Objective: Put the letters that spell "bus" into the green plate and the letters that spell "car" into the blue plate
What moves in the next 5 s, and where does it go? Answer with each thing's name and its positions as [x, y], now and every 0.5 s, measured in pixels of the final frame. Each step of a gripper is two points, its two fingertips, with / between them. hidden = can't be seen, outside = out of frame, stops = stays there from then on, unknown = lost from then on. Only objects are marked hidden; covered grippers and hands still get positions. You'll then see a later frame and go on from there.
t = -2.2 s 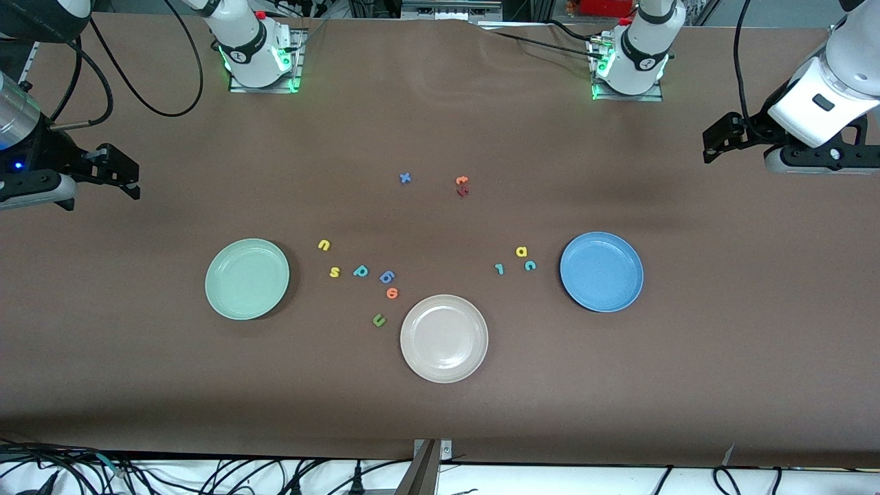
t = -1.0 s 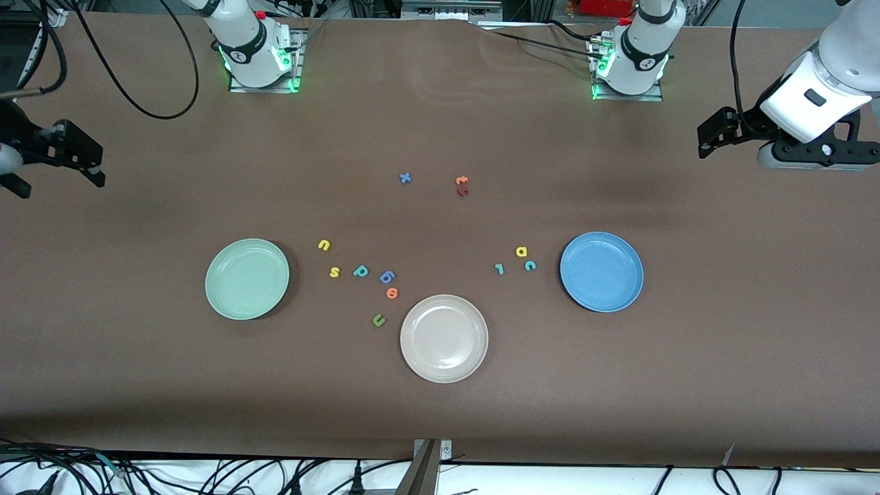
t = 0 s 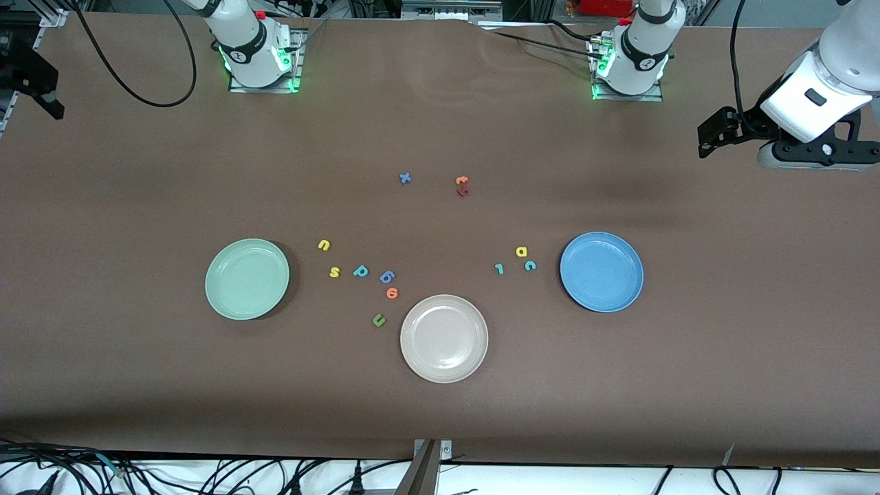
robot's left gripper: [701, 153]/[757, 155] [701, 152]/[757, 155] [701, 152]/[757, 155] [701, 152]/[757, 155] [701, 152]/[757, 155] [701, 152]/[757, 155] [681, 154]/[736, 159] [603, 201]/[650, 208] [537, 236]/[579, 238] [509, 245]/[547, 247] [510, 244]/[532, 245]
robot's right gripper: outside/[58, 115] outside/[64, 152] [4, 180]/[72, 170] [48, 219]/[110, 208] [61, 229]/[121, 218] [61, 229]/[121, 218] [62, 229]/[122, 218] [63, 229]/[123, 218] [70, 230]/[129, 218] [78, 224]/[134, 213] [167, 227]/[210, 224]

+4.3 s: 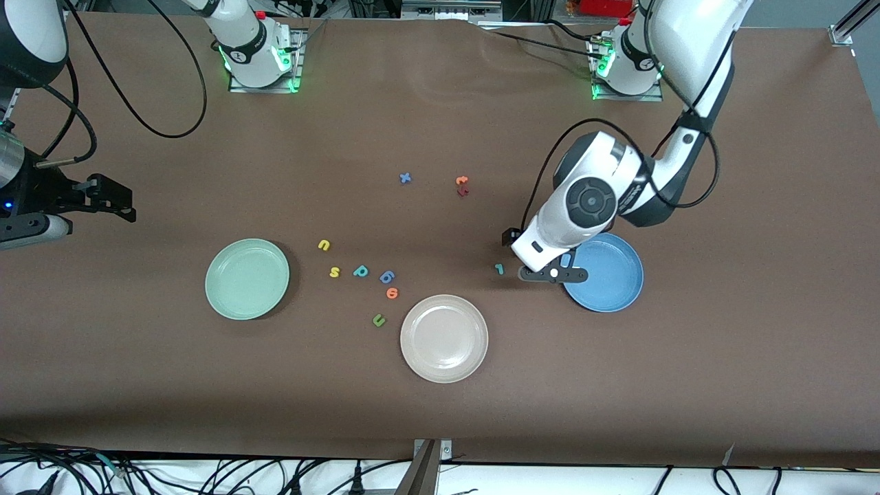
yellow letter u: [325, 245] [325, 245] [325, 245] [325, 245] [325, 245] [325, 245] [325, 245] [324, 245] [320, 246] [293, 252] [267, 258]
robot's left gripper: [513, 243]/[552, 245] [506, 244]/[536, 246] [509, 245]/[531, 246] [509, 247]/[529, 248] [515, 248]/[525, 248] [529, 241]/[540, 241] [597, 258]/[608, 260] [586, 253]/[611, 261] [557, 251]/[592, 263] [506, 259]/[541, 267] [510, 265]/[544, 275]
robot's right gripper: [74, 229]/[132, 217] [119, 230]/[169, 222] [229, 229]/[270, 235] [285, 247]/[315, 262] [308, 245]/[336, 261] [312, 234]/[338, 249] [314, 234]/[337, 247] [316, 234]/[338, 248] [323, 241]/[333, 247] [318, 245]/[325, 250] [285, 250]/[294, 253]

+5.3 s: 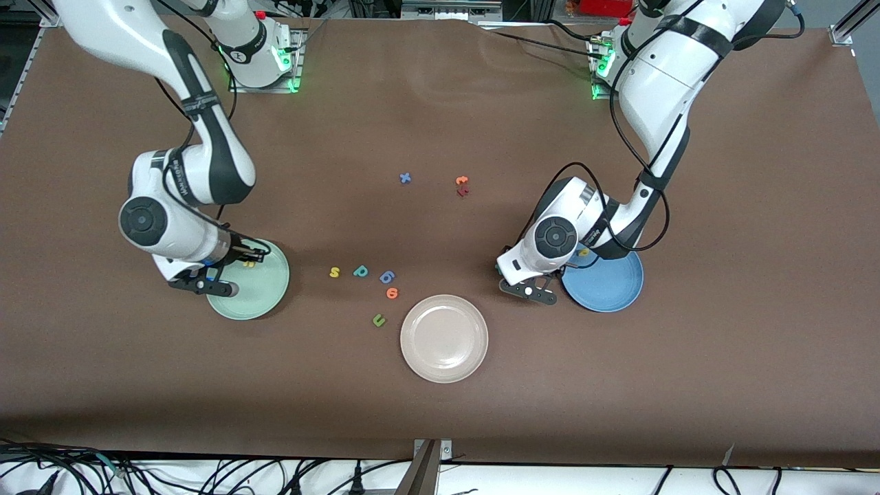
robot's left gripper: [511, 261]/[543, 271] [520, 264]/[532, 268] [524, 264]/[536, 268] [545, 268]/[558, 271] [583, 276]/[599, 282] [543, 264]/[579, 278] [487, 267]/[522, 275] [487, 268]/[505, 272] [484, 265]/[501, 270] [489, 265]/[498, 268] [492, 263]/[500, 265]
robot's right gripper: [247, 258]/[257, 259] [241, 273]/[253, 275] [248, 272]/[278, 278] [308, 271]/[336, 279] [313, 274]/[339, 282] [322, 273]/[348, 280] [333, 277]/[343, 280] [300, 277]/[311, 279] [246, 280]/[257, 280] [244, 276]/[276, 278] [313, 268]/[347, 277]

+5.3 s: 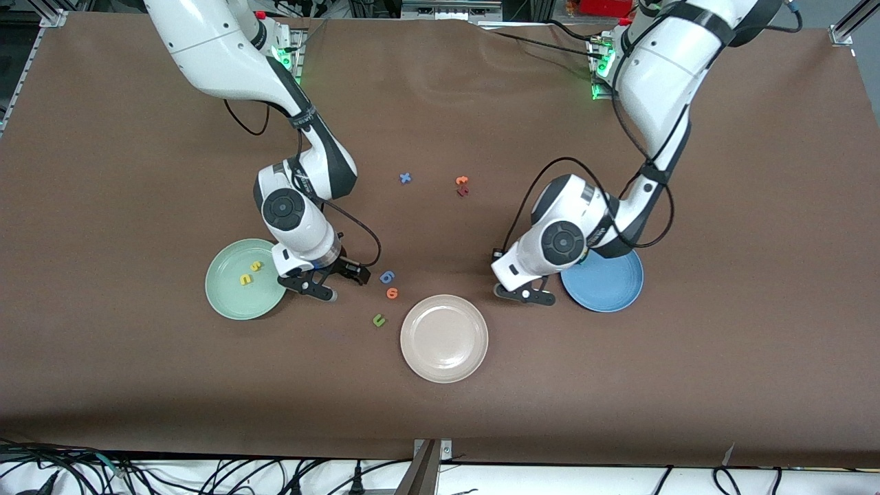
robot's left gripper: [507, 262]/[515, 263] [562, 264]/[571, 265] [587, 259]/[606, 265] [585, 254]/[624, 267] [625, 228]/[675, 241] [709, 174]/[768, 179] [712, 160]/[769, 164] stops
robot's right gripper: [330, 271]/[361, 282] [340, 275]/[368, 285] [344, 273]/[369, 285] [353, 268]/[377, 281] [362, 273]/[372, 278] [357, 273]/[367, 278] [282, 272]/[294, 275] [244, 276]/[258, 277] [223, 278]/[261, 281] [153, 249]/[202, 250] [81, 217]/[135, 218]

